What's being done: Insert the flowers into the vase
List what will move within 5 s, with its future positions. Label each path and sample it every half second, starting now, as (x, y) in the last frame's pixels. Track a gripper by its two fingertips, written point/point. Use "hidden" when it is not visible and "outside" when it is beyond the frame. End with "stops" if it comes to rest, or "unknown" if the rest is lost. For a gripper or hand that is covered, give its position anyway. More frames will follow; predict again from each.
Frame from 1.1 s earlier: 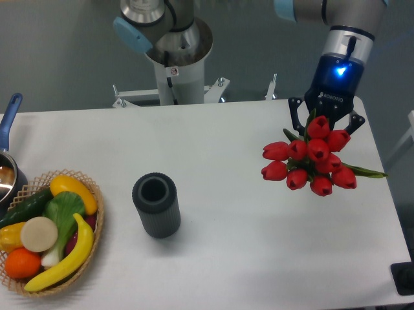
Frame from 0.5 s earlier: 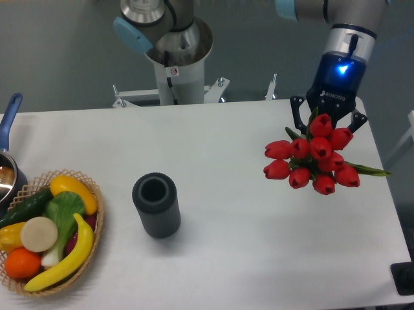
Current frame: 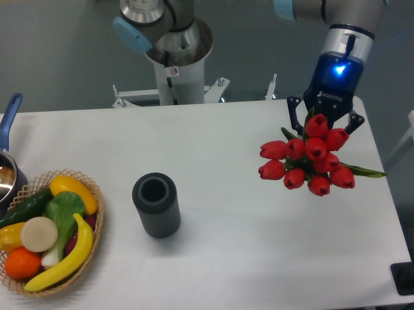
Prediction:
red tulip bouquet: (311, 158) (258, 153) (187, 145) (145, 131) (124, 132) (113, 136) (119, 148) (130, 162) (141, 176) (147, 184) (149, 186)
gripper: (315, 161)/(298, 156) (273, 166)/(257, 158) (202, 170)/(188, 159) (157, 156)/(145, 143) (128, 159)/(118, 146) (125, 164)/(115, 150) (129, 171)/(119, 157) (138, 182)/(129, 168) (149, 193)/(139, 179) (153, 197)/(144, 184) (152, 198)/(143, 185)

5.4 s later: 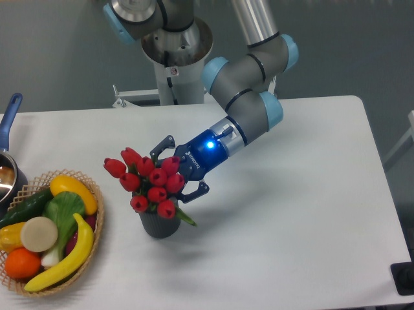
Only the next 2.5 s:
gripper: (158, 203)/(142, 179) (166, 204)/(143, 171) (179, 202)/(154, 171) (222, 186)/(191, 160) (297, 154)/(259, 139) (340, 115)/(300, 108)

